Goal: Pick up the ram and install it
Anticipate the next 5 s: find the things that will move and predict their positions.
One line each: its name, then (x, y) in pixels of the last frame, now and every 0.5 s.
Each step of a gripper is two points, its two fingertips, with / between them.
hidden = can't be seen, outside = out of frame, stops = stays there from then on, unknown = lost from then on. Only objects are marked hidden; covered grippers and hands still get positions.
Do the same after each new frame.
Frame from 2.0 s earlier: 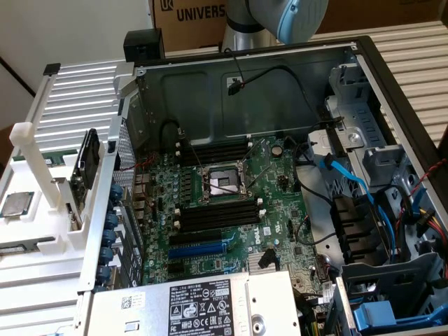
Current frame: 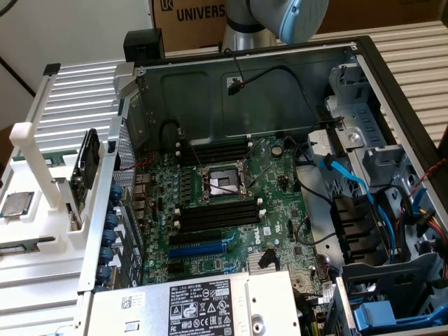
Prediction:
black two-finger gripper: outside outside outside outside (7, 212)/(0, 230) (10, 216)/(3, 234) (12, 219)/(6, 236) (15, 223)/(9, 237) (17, 225)/(12, 238) (19, 227)/(14, 240) (22, 229)/(17, 242)

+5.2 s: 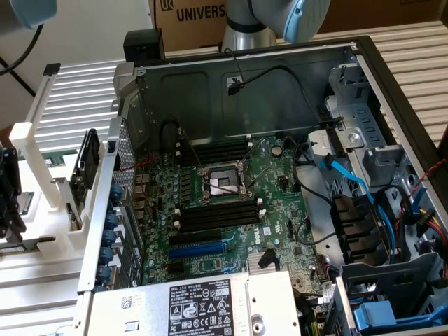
black two-finger gripper: (22, 230)/(18, 242) (23, 231)/(18, 244) (23, 232)/(19, 245) (24, 234)/(19, 247) (26, 236)/(21, 248) (27, 239)/(22, 249) (27, 241)/(23, 249) (26, 243)/(24, 249) (26, 244)/(24, 249) (25, 244)/(22, 248) (22, 241)/(19, 245)

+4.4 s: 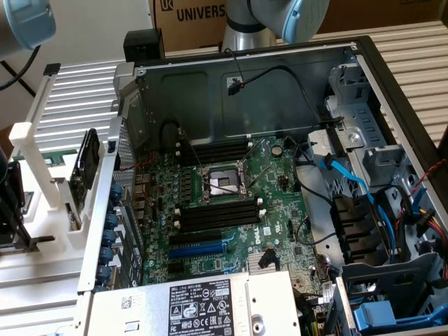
green RAM stick: (13, 246) (10, 243) (9, 242) hidden hidden hidden hidden hidden hidden (27, 119) (51, 102)
black two-finger gripper: (25, 244)/(23, 249) (22, 241)/(20, 245) (20, 239)/(18, 244) outside outside outside outside (3, 158)/(1, 162) (18, 138)/(16, 142) (36, 115)/(34, 119) (60, 98)/(59, 102)

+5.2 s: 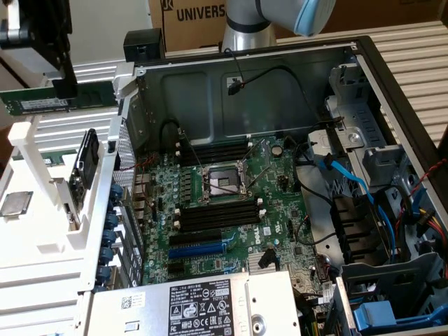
green RAM stick: (59, 98) (74, 93) (93, 91) (112, 89) (131, 86) (151, 85) (168, 85) (177, 85) (186, 86) (194, 86) (200, 90)
black two-finger gripper: (68, 94)/(66, 99) (85, 88)/(83, 93) (103, 85)/(102, 90) (122, 83)/(121, 88) (142, 81)/(141, 86) (162, 80)/(161, 85) (180, 80)/(179, 85) (188, 80)/(187, 85) (196, 81)/(196, 86) (205, 82)/(205, 86) (211, 85)/(211, 90)

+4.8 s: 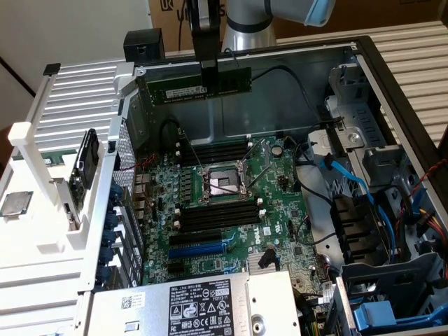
green RAM stick: (199, 87) (201, 94) (203, 100) (204, 104) stops
black two-finger gripper: (210, 82)/(210, 87) (211, 89)/(211, 94) (212, 95)/(212, 100) (214, 99)/(214, 104) stops

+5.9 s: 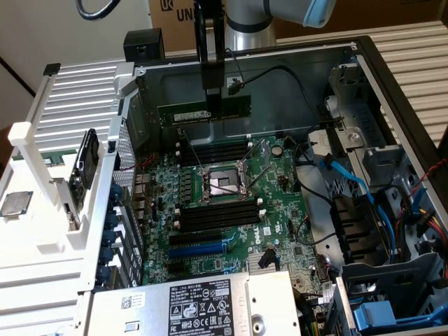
green RAM stick: (204, 112) (205, 117) (206, 123) (208, 128) (209, 134) (210, 141) (211, 147) (212, 151) (212, 155) (213, 158) (213, 162)
black two-finger gripper: (214, 107)/(214, 112) (215, 113)/(215, 117) (216, 118)/(216, 123) (217, 124)/(217, 128) (218, 129)/(218, 134) (219, 136)/(219, 141) (220, 143)/(220, 147) (221, 147)/(221, 151) (221, 150)/(221, 155) (222, 155)/(222, 159) (222, 159)/(222, 163)

